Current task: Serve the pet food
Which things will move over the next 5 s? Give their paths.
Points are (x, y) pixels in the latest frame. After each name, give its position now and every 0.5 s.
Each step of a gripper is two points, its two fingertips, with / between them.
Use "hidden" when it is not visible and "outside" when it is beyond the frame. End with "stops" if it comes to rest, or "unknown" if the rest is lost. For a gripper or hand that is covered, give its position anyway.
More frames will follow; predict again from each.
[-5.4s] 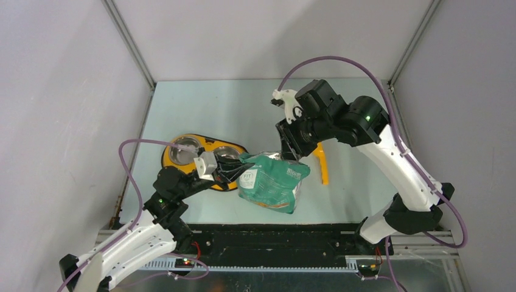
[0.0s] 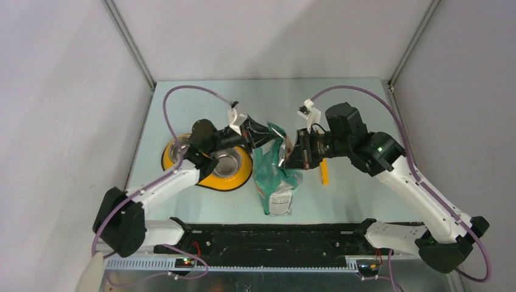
robot's left gripper: (279, 132)/(279, 132) (249, 108)/(260, 130) (258, 131)/(274, 137) (264, 129)/(276, 132) (265, 132)/(277, 135) (269, 139)/(278, 144) (276, 145)/(276, 145) (263, 144)/(280, 151) (263, 108)/(282, 119) (285, 121)/(286, 122) (283, 121)/(283, 121)
robot's right gripper: (282, 166)/(282, 166) (281, 149)/(281, 149) (286, 147)/(287, 146) (282, 139)/(286, 138) (277, 141)/(277, 141) (276, 141)/(276, 141) (277, 141)/(277, 141) (283, 143)/(283, 143) (282, 142)/(282, 142) (283, 140)/(283, 140) (283, 139)/(287, 139)

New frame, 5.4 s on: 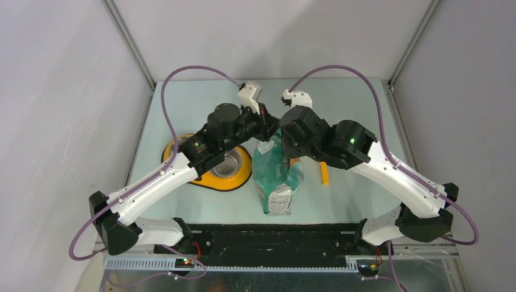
robot's left gripper: (282, 121)/(282, 121) (283, 121)/(283, 121) (286, 122)/(286, 122) (283, 117)/(283, 117) (289, 112)/(289, 112) stops
robot's right gripper: (284, 145)/(288, 144) (286, 163)/(288, 162) (287, 177)/(289, 175) (307, 172)/(313, 168) (292, 157)/(300, 153) (296, 149)/(303, 147) (300, 149)/(308, 146) (299, 160)/(306, 157) (294, 147)/(302, 144) stops

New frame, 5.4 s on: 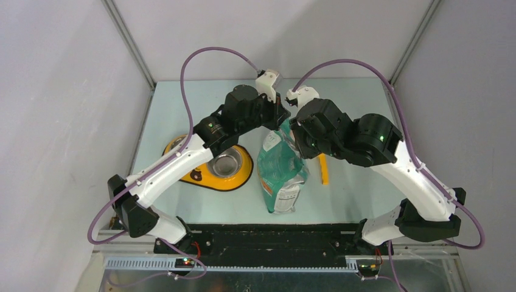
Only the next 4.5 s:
robot's left gripper: (289, 112)/(289, 112) (289, 112)/(289, 112) (289, 112)/(289, 112) (288, 111)/(289, 112) (249, 98)/(271, 106) (264, 127)/(280, 135) (257, 137)/(269, 145) (277, 150)/(283, 154) (280, 155)/(286, 159) (285, 158)/(285, 158)
robot's right gripper: (297, 144)/(301, 142) (294, 150)/(300, 146) (297, 146)/(301, 143) (300, 143)/(300, 143) (296, 150)/(296, 150) (279, 149)/(279, 149) (279, 150)/(279, 150) stops

